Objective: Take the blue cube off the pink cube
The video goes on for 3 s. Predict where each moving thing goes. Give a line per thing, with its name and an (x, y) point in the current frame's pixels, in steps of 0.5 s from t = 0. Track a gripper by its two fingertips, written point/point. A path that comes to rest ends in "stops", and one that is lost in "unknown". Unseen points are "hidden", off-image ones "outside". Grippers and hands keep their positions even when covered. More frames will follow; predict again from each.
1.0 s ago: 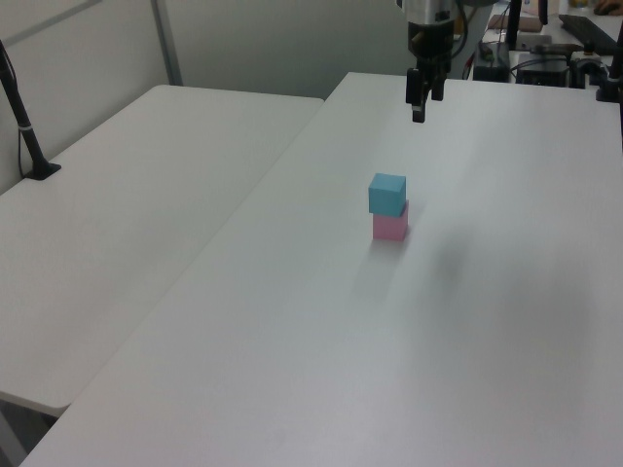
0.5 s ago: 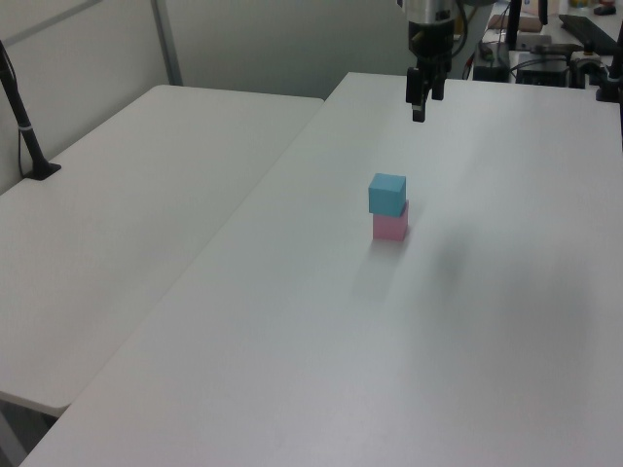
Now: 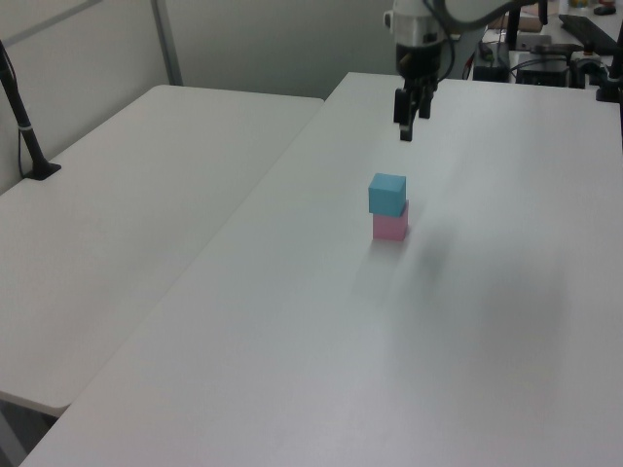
blue cube: (387, 195) (387, 195) (387, 195) (389, 183) (415, 159) (416, 169) (416, 169)
gripper: (423, 120)/(407, 141) (398, 169)/(383, 191) (395, 181)/(384, 201) (394, 171)/(387, 185) (419, 151)/(413, 163) (416, 145)/(407, 166) (425, 100)/(410, 122)

